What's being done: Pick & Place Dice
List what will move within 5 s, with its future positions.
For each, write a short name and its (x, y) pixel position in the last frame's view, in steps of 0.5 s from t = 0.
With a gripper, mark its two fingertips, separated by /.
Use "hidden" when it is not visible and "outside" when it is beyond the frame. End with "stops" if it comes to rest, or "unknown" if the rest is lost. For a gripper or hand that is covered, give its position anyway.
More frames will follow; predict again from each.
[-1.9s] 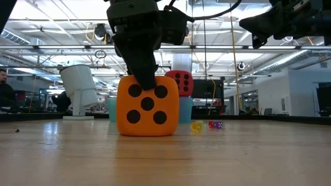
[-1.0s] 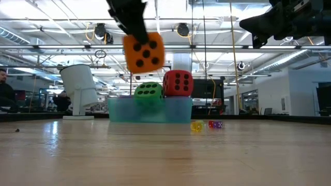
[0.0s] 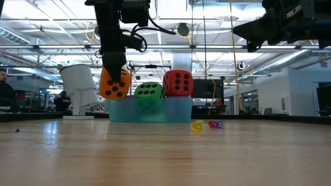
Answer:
large orange die: (115, 84) (120, 84) (125, 85) (128, 84) (129, 84) (130, 84) (131, 85) (131, 85) (129, 90) (136, 105) (188, 102)
large green die: (149, 96) (151, 96) (153, 96) (155, 96) (155, 96) (157, 96) (158, 96) (158, 97) (158, 98) (160, 101) (160, 101)
large red die: (178, 83) (180, 83) (182, 83) (183, 84) (183, 84) (184, 84) (184, 84) (185, 84) stops
translucent teal bin: (150, 110) (151, 110) (153, 110) (156, 110) (157, 110) (158, 110) (159, 110) stops
robot's left gripper: (118, 75)/(120, 83) (128, 75)/(126, 83) (130, 75)/(130, 81) (132, 75)/(132, 80) (132, 75)/(131, 80) (133, 76)/(131, 80) (136, 75)/(134, 79) (137, 75)/(135, 79) (140, 70)/(139, 71) (132, 67)/(132, 68) (114, 50)/(117, 49)
robot's right gripper: (233, 28)/(233, 28) (229, 27)/(229, 27) (229, 27)/(229, 27) (208, 44)/(208, 44) (156, 44)/(156, 44) (134, 58)/(134, 58) (137, 72)/(137, 72) (140, 79)/(140, 79) (142, 85)/(142, 85) (140, 78)/(140, 78) (163, 25)/(163, 25)

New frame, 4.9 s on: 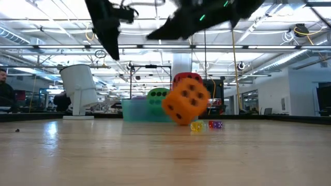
large orange die: (186, 101) (197, 103) (200, 104) stops
large green die: (160, 101) (160, 101) (160, 101) (160, 101) (160, 101) (161, 101) (165, 101) (169, 101) stops
large red die: (187, 85) (187, 85) (187, 85) (187, 85) (187, 85) (188, 85) (191, 85) (194, 85) stops
translucent teal bin: (161, 110) (161, 110) (161, 110) (161, 110) (161, 110) (162, 110) (166, 110) (170, 110) stops
small pale yellow die: (200, 125) (209, 125) stops
robot's left gripper: (115, 57)/(118, 58) (133, 42)/(134, 39) (155, 66)/(155, 65) (146, 83)/(146, 83) (118, 96)/(119, 96) (119, 100)/(119, 100) (128, 107)/(128, 107) (131, 101)/(131, 101) (152, 59)/(152, 59) (159, 57)/(159, 57) (179, 82)/(179, 82)
robot's right gripper: (148, 38)/(148, 38) (228, 28)/(228, 28) (245, 88)/(245, 88) (244, 94)/(244, 94) (237, 94)/(237, 94) (235, 94)/(235, 94) (235, 94)/(235, 94) (238, 98)/(238, 98) (238, 99)/(238, 99) (237, 100)/(237, 100) (235, 99)/(235, 99)

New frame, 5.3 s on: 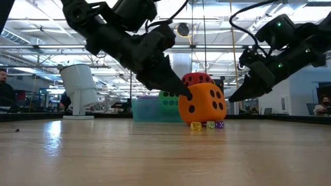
large orange die: (202, 104) (202, 104) (200, 104) (195, 101) (187, 88) (173, 73) (165, 55) (165, 60) (162, 67) (156, 73) (154, 76)
robot's left gripper: (192, 86)/(192, 86) (191, 91)/(191, 91) (201, 102)/(201, 102) (198, 101)/(199, 101) (194, 86)/(195, 86) (180, 71)/(180, 71) (167, 52)/(167, 52) (160, 64)/(160, 64) (155, 69)/(155, 69) (148, 74)/(148, 74) (142, 77)/(142, 77)
robot's right gripper: (229, 100)/(229, 100) (219, 108)/(219, 108) (210, 106)/(210, 106) (204, 99)/(204, 99) (194, 88)/(194, 88) (178, 70)/(178, 70) (170, 51)/(170, 51) (174, 56)/(174, 56) (170, 66)/(170, 66) (162, 76)/(162, 76) (164, 80)/(164, 80)

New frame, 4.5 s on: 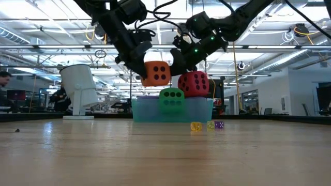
large orange die: (156, 73) (154, 76) (153, 78) (154, 78) (156, 71) (156, 74) (155, 77) (163, 81) (166, 84) stops
large green die: (171, 101) (172, 101) (172, 102) (172, 103) (172, 107) (172, 108) (172, 108) (180, 108) stops
large red die: (193, 84) (193, 85) (194, 85) (194, 85) (195, 85) (196, 85) (196, 85) (202, 86) (205, 86) stops
translucent teal bin: (172, 110) (172, 110) (172, 110) (172, 110) (172, 110) (172, 110) (172, 110) (181, 110) stops
robot's left gripper: (148, 74)/(148, 74) (142, 77)/(142, 77) (139, 78)/(139, 78) (139, 78)/(140, 78) (145, 73)/(145, 73) (144, 76)/(144, 76) (141, 77)/(142, 77) (150, 85)/(150, 85) (151, 90)/(152, 90) (150, 89)/(150, 89) (151, 86)/(152, 86)
robot's right gripper: (162, 76)/(162, 76) (164, 80)/(164, 80) (164, 81)/(164, 81) (165, 80)/(165, 80) (164, 73)/(164, 73) (163, 69)/(163, 69) (165, 75)/(165, 75) (172, 76)/(172, 76) (176, 82)/(176, 82) stops

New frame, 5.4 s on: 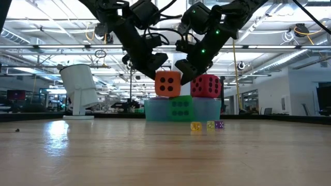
robot's left gripper: (156, 76)/(157, 76) (150, 85)/(151, 85) (149, 86)/(150, 86) (151, 85)/(151, 85) (144, 89)/(145, 90) (140, 75)/(140, 75) (122, 44)/(122, 44) (104, 46)/(104, 46) (92, 44)/(92, 44) stops
robot's right gripper: (182, 85)/(182, 85) (186, 84)/(186, 84) (191, 70)/(191, 70) (201, 50)/(201, 50) (229, 69)/(229, 69) (231, 72)/(231, 72) (237, 52)/(237, 52) (243, 49)/(243, 49) (250, 47)/(250, 47) (237, 53)/(237, 53) (204, 90)/(203, 86)

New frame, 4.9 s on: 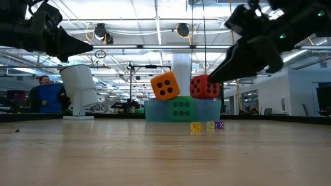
small amber die: (196, 127) (196, 127) (188, 123) (191, 127) stops
robot's left gripper: (93, 45)/(92, 45) (93, 45)/(92, 45) (92, 45)/(92, 45) (93, 45)/(92, 44) (92, 45)/(92, 44) (92, 45)/(92, 44) (93, 35)/(93, 34) (93, 35)/(94, 34) (94, 38)/(94, 38) (94, 39)/(94, 39) (94, 42)/(94, 42)
robot's right gripper: (211, 81)/(209, 79) (201, 116)/(196, 111) (199, 125)/(194, 120) (195, 121)/(191, 117) (192, 116)/(189, 114) (181, 99)/(179, 98) (192, 50)/(193, 53) (208, 92)/(206, 90) (216, 112)/(217, 110) stops

